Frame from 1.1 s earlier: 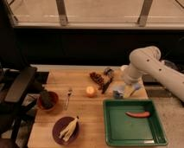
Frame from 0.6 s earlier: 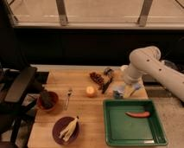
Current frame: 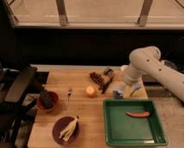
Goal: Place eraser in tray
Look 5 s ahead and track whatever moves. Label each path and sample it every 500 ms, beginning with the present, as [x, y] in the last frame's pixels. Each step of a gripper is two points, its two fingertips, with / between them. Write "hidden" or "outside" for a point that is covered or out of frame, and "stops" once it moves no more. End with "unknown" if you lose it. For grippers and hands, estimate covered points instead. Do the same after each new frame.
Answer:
robot's right gripper: [124, 97]/[119, 80] [124, 97]/[119, 80] [124, 96]/[118, 80] [109, 88]/[101, 73] [92, 84]/[82, 71] [93, 84]/[82, 71] [82, 83]/[68, 73] [66, 84]/[50, 76] [60, 86]/[43, 79] [55, 90]/[37, 86] [51, 95]/[32, 92]

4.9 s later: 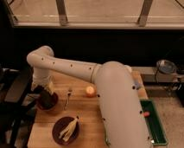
black eraser: [47, 99] [47, 99] [46, 99] [46, 99] [46, 98] [52, 97] [67, 99] [78, 102] [80, 102] [95, 104] [116, 108]
red-brown bowl: [48, 101] [48, 101] [48, 101] [48, 101] [47, 101] [49, 102] [52, 103] stops
robot's right gripper: [51, 95]/[33, 91] [52, 98]/[34, 94] [52, 100]/[35, 96] [49, 101]/[37, 98] [43, 97]/[42, 97] [48, 94]/[46, 94] [65, 94]/[64, 94] [77, 97]/[76, 96] [78, 97]/[77, 96] [95, 98]/[94, 96] [117, 102]/[116, 100]

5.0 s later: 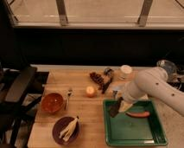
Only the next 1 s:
black eraser: [116, 108] [132, 121] [129, 121]
robot's right gripper: [117, 102]/[116, 100] [135, 121]/[134, 109] [133, 130]/[133, 107]

